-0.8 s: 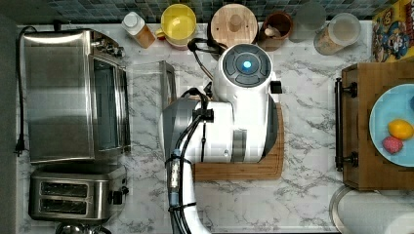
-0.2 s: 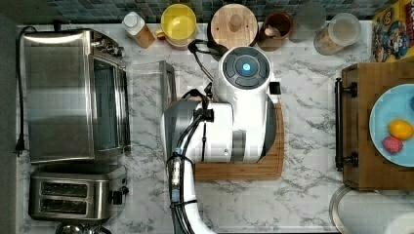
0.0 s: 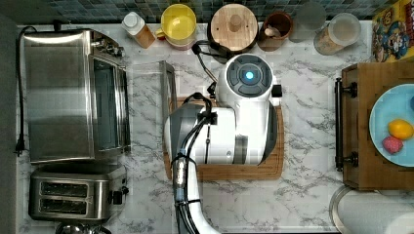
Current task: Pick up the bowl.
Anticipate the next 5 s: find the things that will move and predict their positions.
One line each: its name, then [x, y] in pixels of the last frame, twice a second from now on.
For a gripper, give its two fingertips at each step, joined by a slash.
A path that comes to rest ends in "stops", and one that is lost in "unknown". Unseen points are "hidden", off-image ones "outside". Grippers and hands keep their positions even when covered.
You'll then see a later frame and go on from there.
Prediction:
gripper: [234, 110]/[230, 106] [254, 132]/[249, 128] [281, 144]/[267, 132] [285, 148]/[271, 137] [283, 141]/[269, 131] [281, 146]/[266, 138] [281, 146]/[267, 139] [272, 147]/[262, 143] [272, 143]/[266, 141] [267, 147]/[263, 145] [266, 147]/[262, 143]

